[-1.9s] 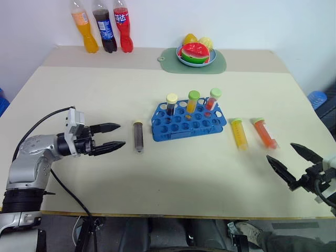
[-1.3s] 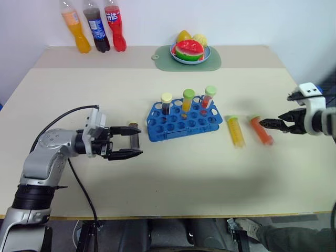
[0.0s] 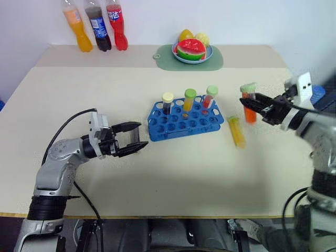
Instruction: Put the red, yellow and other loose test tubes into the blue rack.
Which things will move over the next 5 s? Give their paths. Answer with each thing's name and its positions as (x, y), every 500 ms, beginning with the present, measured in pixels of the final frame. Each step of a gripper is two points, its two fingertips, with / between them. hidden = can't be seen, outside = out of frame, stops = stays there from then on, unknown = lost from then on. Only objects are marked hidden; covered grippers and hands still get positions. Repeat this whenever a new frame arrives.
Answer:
red test tube with green cap: (249, 103) (228, 105) (214, 106) (213, 105) (212, 106) (213, 106) (215, 106) (214, 113) (214, 114) (216, 114) (217, 114)
left gripper: (141, 124)/(149, 142) (146, 119)/(154, 137) (147, 118)/(155, 135) (147, 117)/(156, 134) (153, 118)/(161, 136) (152, 121)/(160, 138) (149, 121)/(158, 139) (150, 120)/(159, 138) (152, 121)/(160, 138) (155, 126)/(162, 145) (159, 137)/(162, 159)
right gripper: (239, 99)/(251, 94) (220, 98)/(234, 95) (208, 98)/(220, 96) (203, 106)/(221, 96) (208, 112)/(225, 100) (204, 107)/(219, 97) (207, 101)/(224, 91) (208, 106)/(225, 95) (219, 131)/(234, 120) (228, 126)/(236, 124) (232, 127)/(238, 125)

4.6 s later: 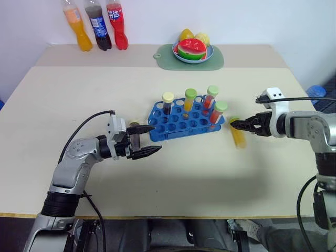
yellow test tube with green cap: (237, 132) (241, 131) (245, 150) (216, 132) (195, 113) (191, 112) (192, 117) (191, 117) (193, 117) (193, 117) (198, 118)
dark test tube with cream cap: (134, 137) (134, 137) (134, 137) (134, 137) (134, 137) (134, 137) (134, 137) (134, 137) (134, 137) (135, 138) (148, 122)
left gripper: (156, 128)/(162, 147) (159, 139)/(161, 162) (161, 137)/(163, 160) (156, 134)/(160, 155) (149, 131)/(154, 150) (142, 124)/(151, 141) (133, 114)/(146, 127) (141, 123)/(139, 126) (142, 131)/(138, 128) (140, 130)/(133, 130) (153, 112)/(153, 120)
right gripper: (230, 124)/(236, 123) (232, 128)/(238, 126) (235, 151)/(241, 142) (208, 132)/(216, 123) (188, 109)/(199, 104) (184, 112)/(197, 104) (183, 126)/(199, 110) (208, 164)/(215, 141) (209, 169)/(215, 145) (211, 171)/(217, 147) (212, 167)/(221, 146)

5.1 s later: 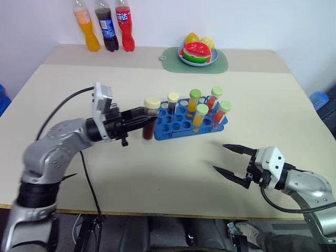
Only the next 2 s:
dark test tube with cream cap: (150, 119) (173, 112) (176, 114) (175, 118) (175, 120)
left gripper: (155, 109)/(157, 118) (176, 102)/(180, 109) (170, 104)/(177, 115) (161, 106)/(172, 122) (144, 111)/(157, 131)
right gripper: (213, 166)/(222, 145) (219, 162)/(233, 143) (220, 157)/(236, 140) (222, 151)/(239, 136) (227, 152)/(245, 140)

